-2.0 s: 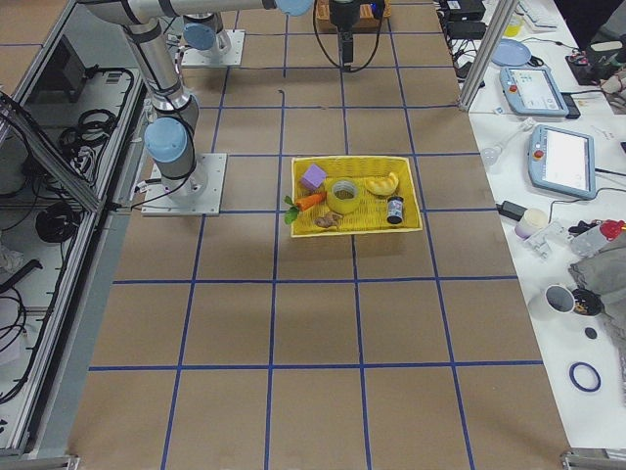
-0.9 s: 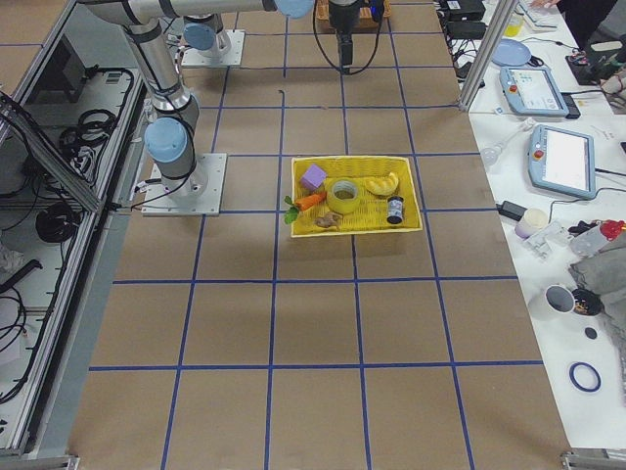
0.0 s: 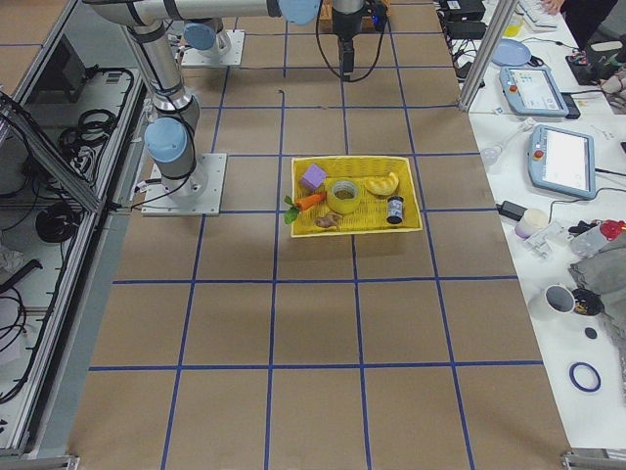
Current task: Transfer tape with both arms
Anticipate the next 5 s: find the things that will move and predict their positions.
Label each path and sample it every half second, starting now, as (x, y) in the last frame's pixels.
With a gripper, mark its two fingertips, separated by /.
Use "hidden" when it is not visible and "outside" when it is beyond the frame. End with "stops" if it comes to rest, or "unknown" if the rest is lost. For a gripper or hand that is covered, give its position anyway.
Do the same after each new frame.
yellow tape roll: (343, 196) (343, 196) (343, 196) (343, 196) (343, 197) (342, 198) (344, 195) (347, 191) (349, 180) (350, 148) (351, 116)
robot's right gripper: (343, 61)/(346, 81) (344, 64)/(347, 83) (357, 77)/(361, 96) (365, 104)/(370, 126) (361, 140)/(367, 163) (352, 179)/(358, 201) (342, 198)/(346, 212) (342, 204)/(344, 209) (361, 185)/(363, 190) (371, 134)/(373, 138) (359, 106)/(360, 110)

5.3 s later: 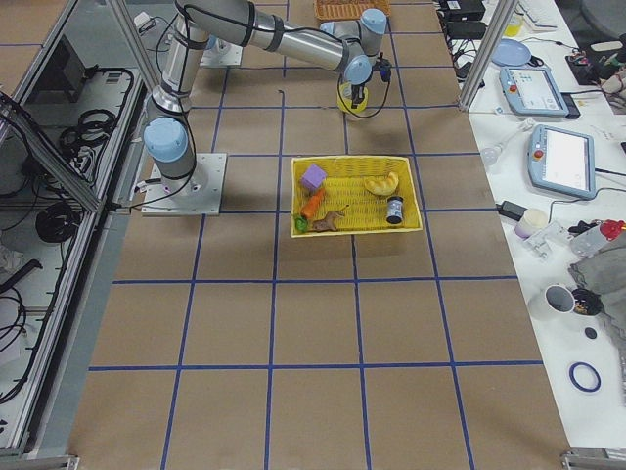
yellow tape roll: (352, 98) (350, 100) (348, 103) (348, 103) (348, 103) (348, 103) (348, 103) (348, 103) (350, 95) (354, 80) (358, 66)
robot's left gripper: outside outside outside outside/(343, 2) (343, 22)/(345, 33) (345, 56)/(347, 67) (350, 77)/(353, 87) (350, 87)/(352, 98) (350, 91)/(351, 99) (351, 91)/(352, 94) (359, 59)/(359, 62)
robot's right gripper: (353, 104)/(354, 108) (349, 106)/(350, 110) (355, 88)/(357, 101) (351, 58)/(353, 75) (332, 47)/(335, 66) (334, 42)/(337, 62) stops

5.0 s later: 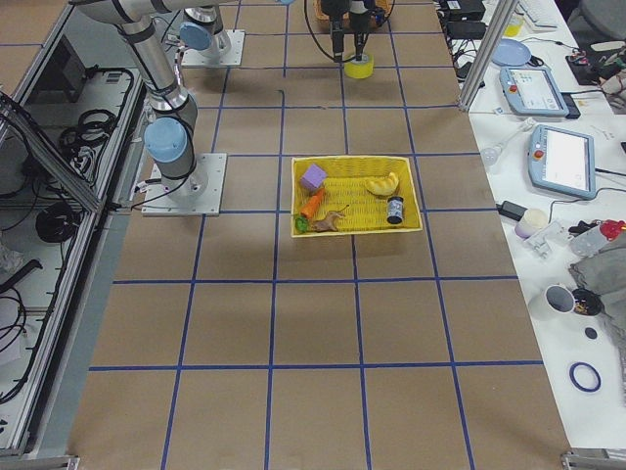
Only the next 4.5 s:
yellow tape roll: (358, 66) hidden hidden hidden hidden (345, 8) stops
robot's left gripper: (359, 59)/(359, 62) (358, 23)/(358, 26) outside outside outside/(345, 1) outside/(355, 1) outside/(355, 7) outside/(347, 1) outside outside

